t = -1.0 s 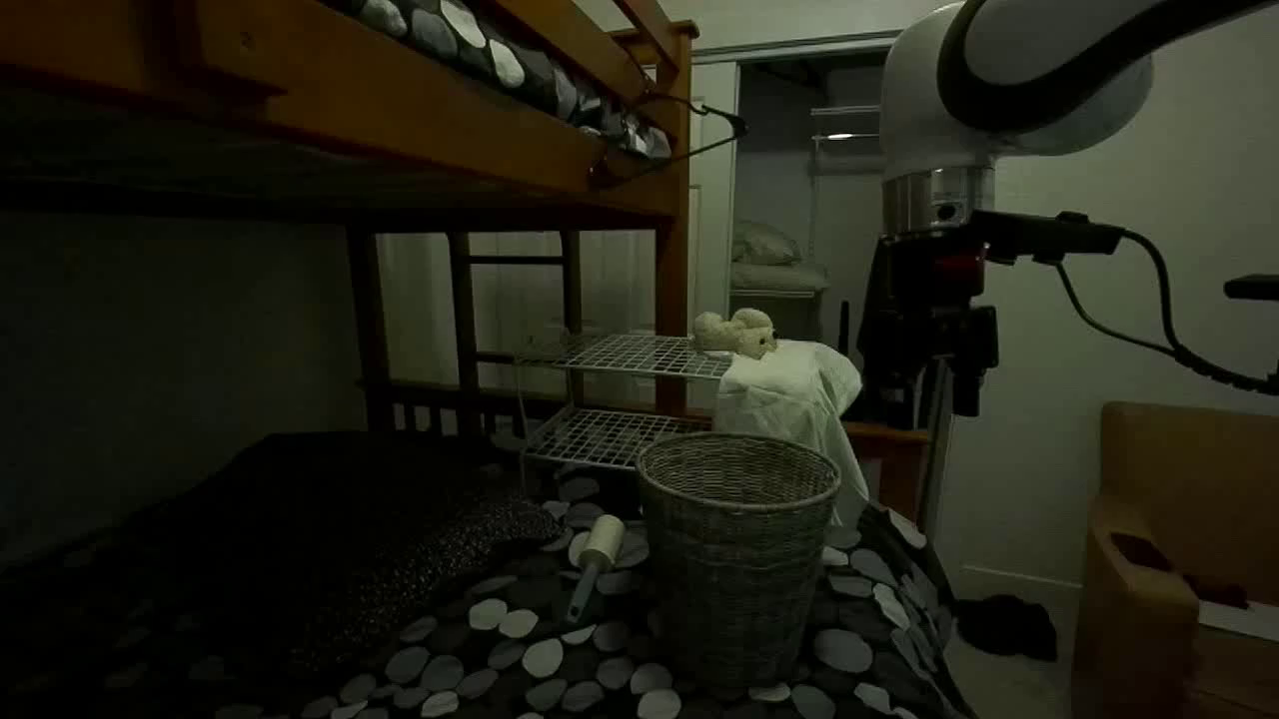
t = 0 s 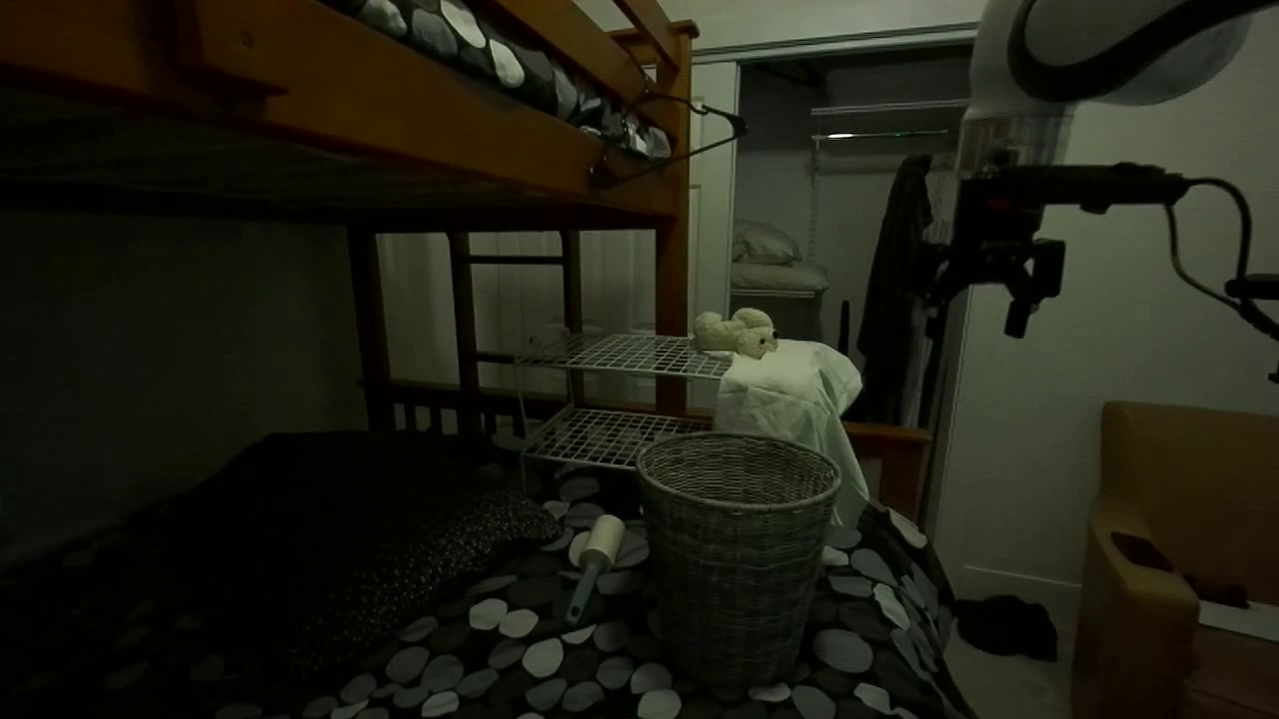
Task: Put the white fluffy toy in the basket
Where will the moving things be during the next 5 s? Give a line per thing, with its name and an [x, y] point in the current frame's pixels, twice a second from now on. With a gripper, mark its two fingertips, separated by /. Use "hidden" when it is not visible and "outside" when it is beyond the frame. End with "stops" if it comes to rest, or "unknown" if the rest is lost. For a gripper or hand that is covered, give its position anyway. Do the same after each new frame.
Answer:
black two-finger gripper: [933, 336]/[1013, 336] [990, 231]/[1058, 246] [988, 222]/[1056, 238] [980, 218]/[1048, 235] [898, 197]/[958, 223] [755, 184]/[804, 213] [743, 216]/[775, 241] [730, 248]/[746, 269] [729, 275]/[734, 293] [756, 288]/[763, 306] [740, 321]/[749, 339]

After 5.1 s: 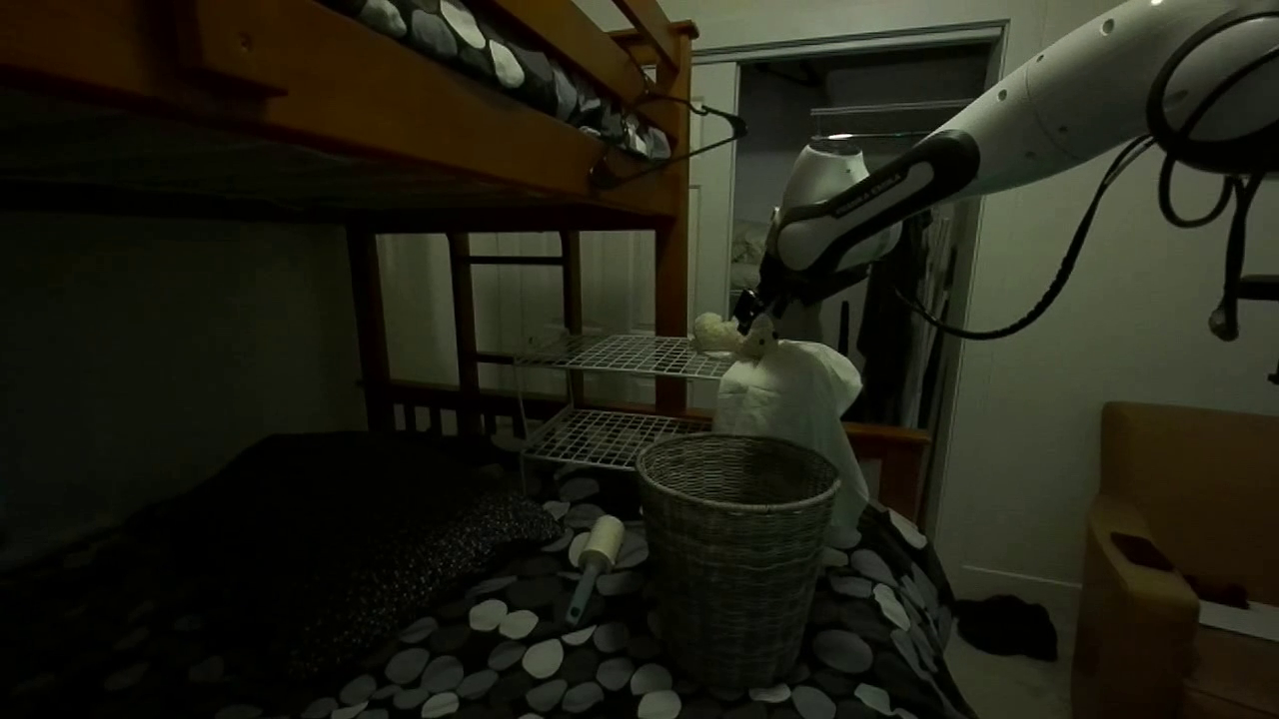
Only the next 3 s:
white fluffy toy: [733, 334] [733, 335] [733, 311] [750, 281] [779, 284] [781, 339] [805, 447]
black two-finger gripper: [737, 326]/[747, 344] [741, 330]/[748, 345] [745, 302]/[750, 311] [768, 264]/[773, 271] [806, 262]/[812, 266] [802, 287]/[807, 291] [803, 292]/[807, 300]

